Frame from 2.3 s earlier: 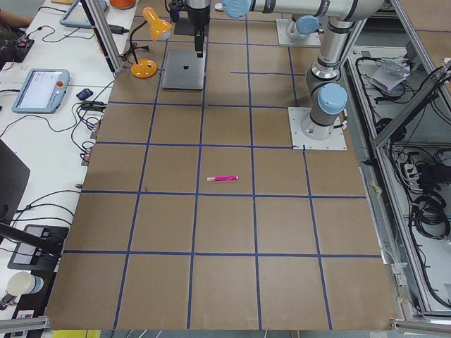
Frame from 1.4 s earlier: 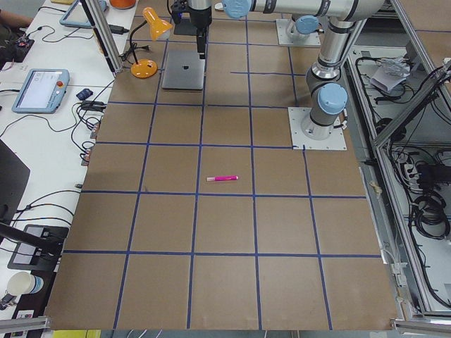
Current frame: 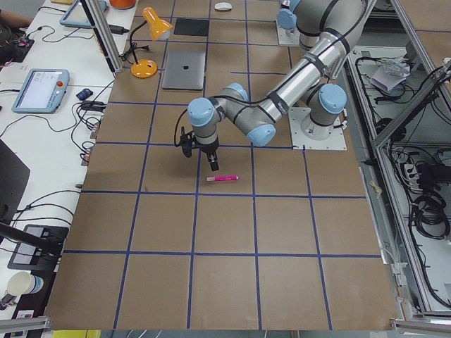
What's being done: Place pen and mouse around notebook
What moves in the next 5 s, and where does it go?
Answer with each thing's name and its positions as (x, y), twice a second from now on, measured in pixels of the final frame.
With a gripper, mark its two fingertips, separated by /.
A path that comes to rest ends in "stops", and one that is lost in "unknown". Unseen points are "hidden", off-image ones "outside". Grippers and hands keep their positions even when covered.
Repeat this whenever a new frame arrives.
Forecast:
pink pen: (222, 179) (222, 179) (222, 178) (222, 177) (222, 161) (219, 131) (216, 101) (214, 74) (217, 72) (220, 70) (222, 70)
white computer mouse: (223, 6) (223, 6) (223, 6) (223, 6) (223, 6) hidden hidden hidden hidden hidden (193, 25)
right gripper: (215, 170)/(214, 157) (219, 187)/(218, 172) (220, 186)/(220, 175) (221, 182)/(221, 176) (221, 166)/(220, 159) (219, 134)/(217, 129) (217, 103)/(215, 99) (215, 76)/(212, 73) (218, 73)/(215, 71) (222, 71)/(218, 69) (224, 69)/(218, 67)
left gripper: outside outside outside (221, 6)/(221, 1) (221, 9)/(221, 4) outside outside outside outside outside (190, 27)/(190, 21)

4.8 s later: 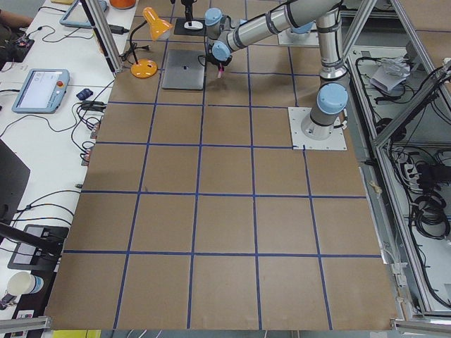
right gripper: (223, 70)/(219, 68) (224, 68)/(217, 66) (224, 66)/(214, 63) (225, 64)/(212, 61) (214, 70)/(207, 62) (213, 70)/(209, 61) (214, 69)/(211, 59) (214, 68)/(212, 58) (211, 68)/(210, 59) stops

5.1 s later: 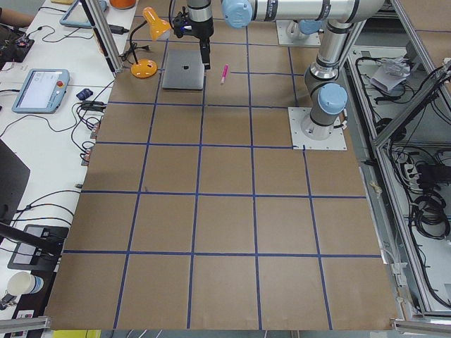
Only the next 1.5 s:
right gripper: (207, 69)/(206, 60) (208, 64)/(207, 55) (209, 60)/(208, 51) (210, 55)/(209, 46)

